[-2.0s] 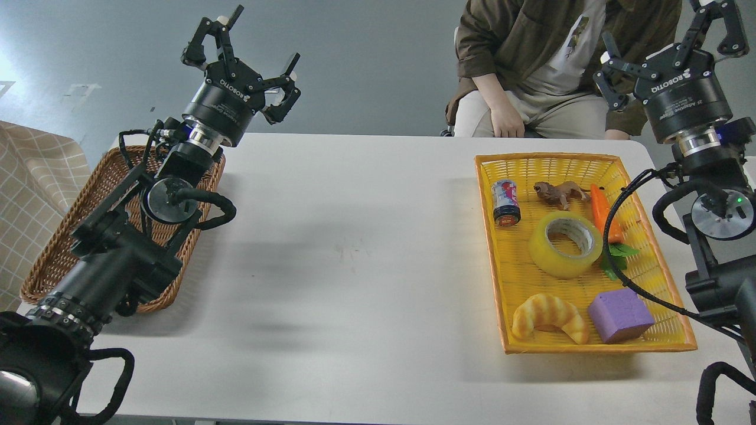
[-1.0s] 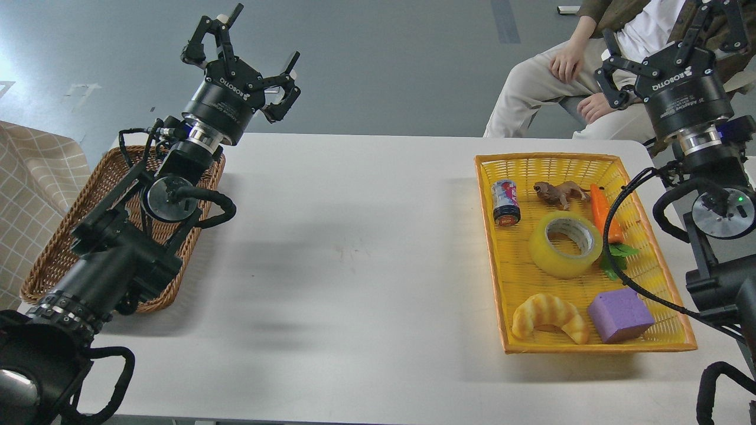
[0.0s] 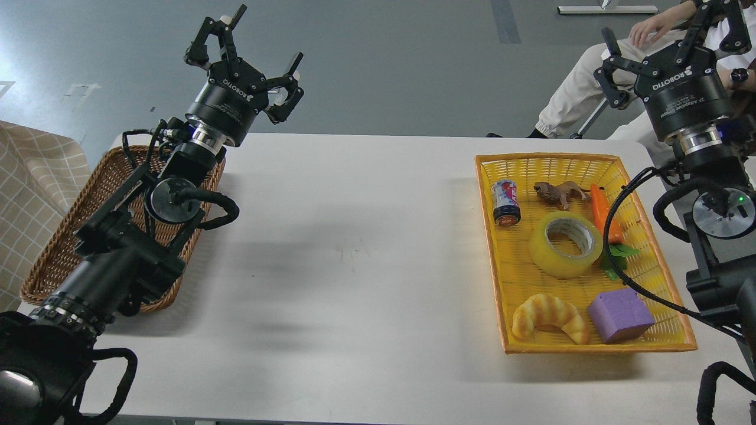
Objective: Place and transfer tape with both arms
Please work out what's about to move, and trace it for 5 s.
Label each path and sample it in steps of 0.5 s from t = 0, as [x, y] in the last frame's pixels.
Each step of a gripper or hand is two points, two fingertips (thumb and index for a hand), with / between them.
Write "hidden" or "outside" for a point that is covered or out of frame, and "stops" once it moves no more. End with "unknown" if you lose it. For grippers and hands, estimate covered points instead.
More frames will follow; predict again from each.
human hand on the left: [652, 40]/[640, 48] [677, 39]/[666, 47] [717, 44]/[706, 50] outside outside outside outside outside outside outside outside
robot's left gripper: [242, 10]/[294, 52] outside/[280, 35] outside/[285, 37] [234, 2]/[288, 45] outside/[284, 42] [218, 1]/[269, 48] stops
robot's right gripper: outside/[613, 25] outside/[613, 25] outside/[612, 26] outside/[619, 59] [630, 57]/[640, 100] [611, 132]/[644, 153] [600, 181]/[642, 188] [575, 203]/[616, 207] [564, 225]/[605, 217] [557, 232]/[592, 222] [557, 239]/[578, 232]

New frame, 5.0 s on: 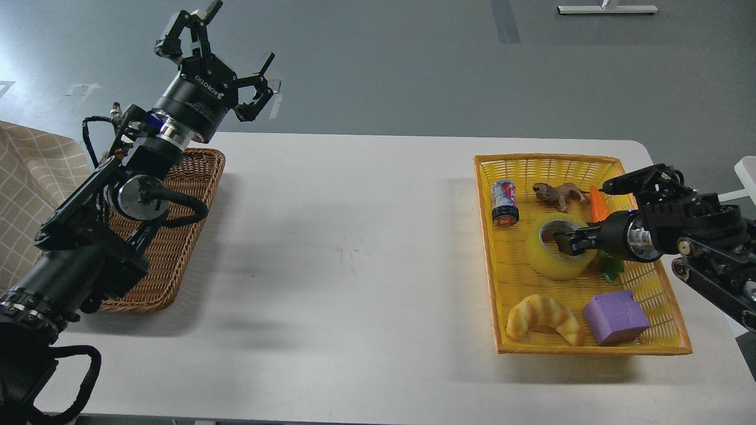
yellow tape roll: [561, 247] [561, 222] [533, 149] [483, 178] [434, 207] [395, 230] [393, 237] [392, 244] [391, 249] stops
robot's right gripper: [558, 239]/[577, 233] [578, 210]/[578, 210] [555, 137]/[555, 137] [423, 149]/[423, 149] [394, 198]/[394, 198] [409, 215]/[409, 215] [403, 213]/[403, 213] [401, 229]/[401, 229] [404, 236]/[404, 236] [391, 250]/[418, 231] [376, 239]/[409, 214]

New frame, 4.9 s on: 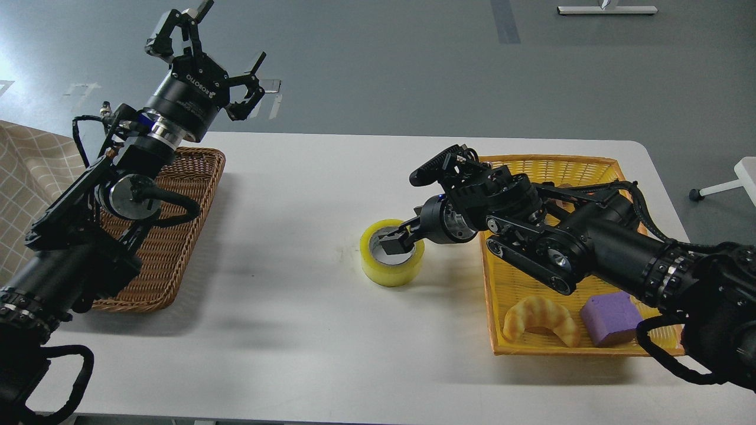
robot's left gripper: [208, 3]/[257, 50] [207, 3]/[256, 50] [204, 1]/[254, 49] outside/[250, 45] outside/[248, 42] outside/[250, 44] outside/[263, 35] [338, 35]/[315, 48] [383, 148]/[350, 123] [386, 188]/[354, 156] [399, 213]/[366, 182]
robot's right gripper: [384, 242]/[416, 219] [359, 204]/[393, 174] [418, 96]/[456, 93] outside outside outside outside outside outside outside/[755, 80] outside/[751, 86]

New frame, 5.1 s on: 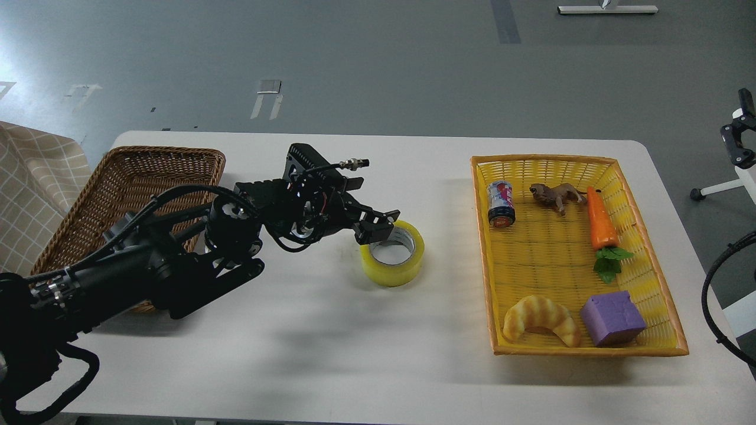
yellow tape roll: [392, 253] [392, 253] [392, 253] [392, 253] [392, 253] [394, 254] [393, 245] [383, 210] [316, 144] [222, 146] [174, 175]
robot's left gripper: [397, 214]/[364, 184] [400, 227]/[370, 199] [394, 235]/[368, 211] [389, 234]/[365, 213] [387, 235]/[366, 216] [390, 244]/[372, 227] [380, 240]/[380, 240] [371, 187]/[371, 187] [301, 118]/[301, 118] [205, 120]/[205, 120] [139, 152]/[139, 152]
robot's right gripper: outside/[752, 86] outside/[748, 88] outside/[747, 88] outside/[743, 89] outside/[743, 89] outside/[743, 89] outside/[742, 90] outside/[741, 90] outside/[740, 91] outside/[733, 93] outside/[726, 94]

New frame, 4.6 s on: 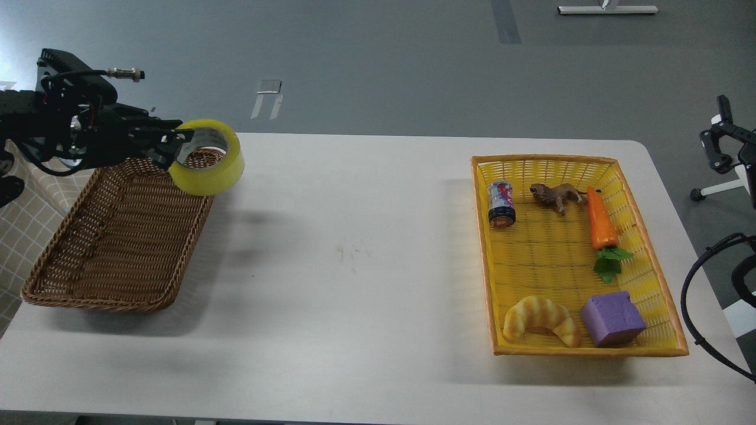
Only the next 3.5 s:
yellow tape roll: [206, 157] [164, 180] [129, 203] [131, 221] [141, 223] [149, 220] [157, 215] [157, 215]
robot's left gripper: [187, 131]/[187, 131] [130, 159]/[130, 159] [101, 183]/[101, 183] [103, 205]/[103, 205] [114, 208]/[114, 208] [134, 197]/[92, 192] [129, 145]/[90, 154] outside/[155, 48]

